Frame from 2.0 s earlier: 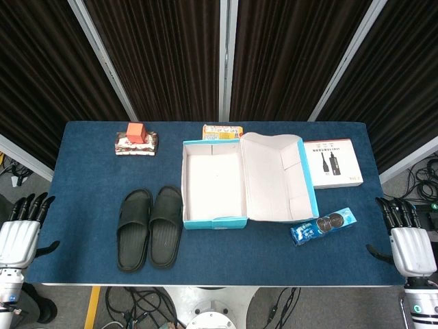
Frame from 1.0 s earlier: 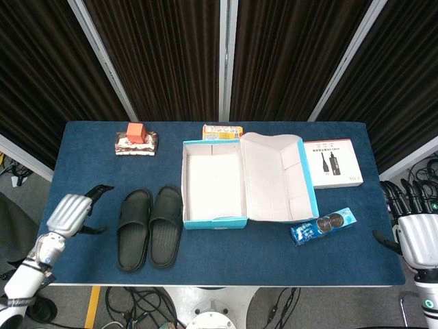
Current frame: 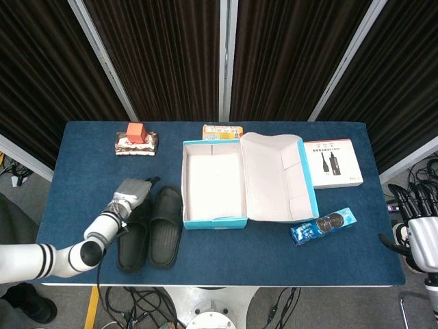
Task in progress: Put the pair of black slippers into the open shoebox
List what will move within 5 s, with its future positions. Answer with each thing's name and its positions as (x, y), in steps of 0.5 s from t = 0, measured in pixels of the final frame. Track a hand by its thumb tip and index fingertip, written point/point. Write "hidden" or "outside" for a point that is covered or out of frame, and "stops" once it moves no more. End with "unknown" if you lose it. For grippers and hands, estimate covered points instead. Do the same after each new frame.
black slipper: (166, 226) (166, 226) (165, 224) (163, 217) (147, 199) (146, 182) (180, 181) (205, 178) (219, 172) (225, 171) (229, 177)
left robot hand: (145, 214)/(159, 178) (151, 216)/(164, 181) (151, 217)/(161, 187) (149, 210)/(158, 180) (132, 193)/(139, 161) (130, 180)/(134, 143) (163, 180)/(168, 144) (188, 177)/(194, 143) (203, 170)/(206, 140) (209, 170)/(210, 143) (213, 178)/(213, 151)
right robot hand: (379, 234)/(389, 184) (383, 236)/(393, 186) (384, 236)/(396, 187) (383, 235)/(395, 186) (385, 237)/(397, 187) (384, 237)/(396, 187) (385, 238)/(397, 187) (387, 237)/(399, 187) (388, 236)/(399, 185) (385, 233)/(396, 183) (383, 233)/(393, 182)

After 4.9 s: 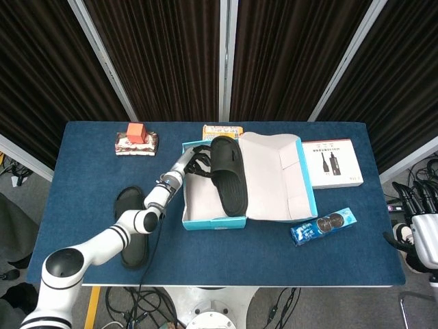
black slipper: (229, 175) (227, 181) (224, 183) stops
black slipper: (131, 226) (131, 226) (131, 226) (131, 226) (131, 226) (131, 226) (131, 226) (131, 226) (131, 226) (122, 205) (156, 180)
left robot hand: (213, 175)/(213, 149) (213, 186)/(214, 159) (209, 190)/(213, 160) (208, 187)/(213, 150) (205, 186)/(215, 144) (158, 175)/(165, 127) (122, 209)/(129, 164) (118, 222)/(130, 187) (123, 219)/(128, 190) (111, 200)/(108, 173) (142, 177)/(142, 147)
right robot hand: (383, 233)/(393, 182) (383, 233)/(393, 182) (384, 234)/(394, 183) (385, 234)/(395, 185) (386, 235)/(395, 186) (384, 234)/(393, 185) (379, 233)/(387, 185) (380, 232)/(387, 184) (381, 233)/(388, 185) (381, 234)/(390, 186) (378, 234)/(385, 186)

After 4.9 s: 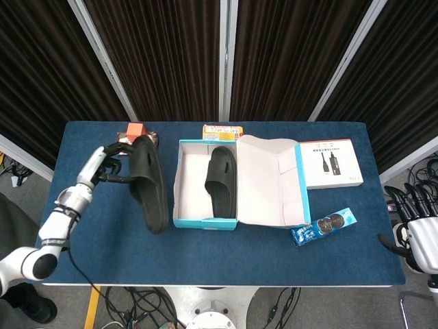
black slipper: (149, 183) (185, 167) (198, 166) (199, 174) (198, 181) (196, 184) stops
left robot hand: (135, 180)/(135, 149) (171, 163)/(172, 135) (186, 162)/(186, 135) (188, 172)/(188, 144) (188, 181)/(190, 153) (187, 187)/(189, 159) (185, 191)/(189, 157) (185, 192)/(188, 150) (186, 188)/(189, 149) (189, 192)/(194, 156) (195, 194)/(202, 159)

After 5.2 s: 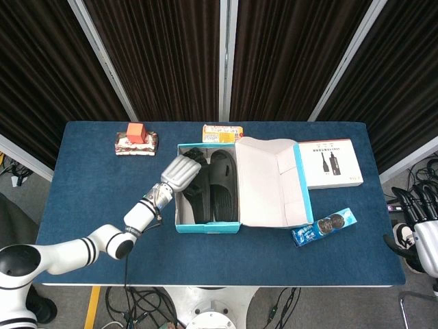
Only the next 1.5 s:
open turquoise shoebox: (242, 185) (238, 182) (234, 180) (234, 180)
left robot hand: (198, 193)/(205, 159) (195, 191)/(201, 160) (179, 190)/(184, 158) (132, 176)/(133, 146)
right robot hand: (383, 235)/(392, 188) (384, 235)/(392, 188) (386, 237)/(396, 189) (393, 241)/(405, 192)

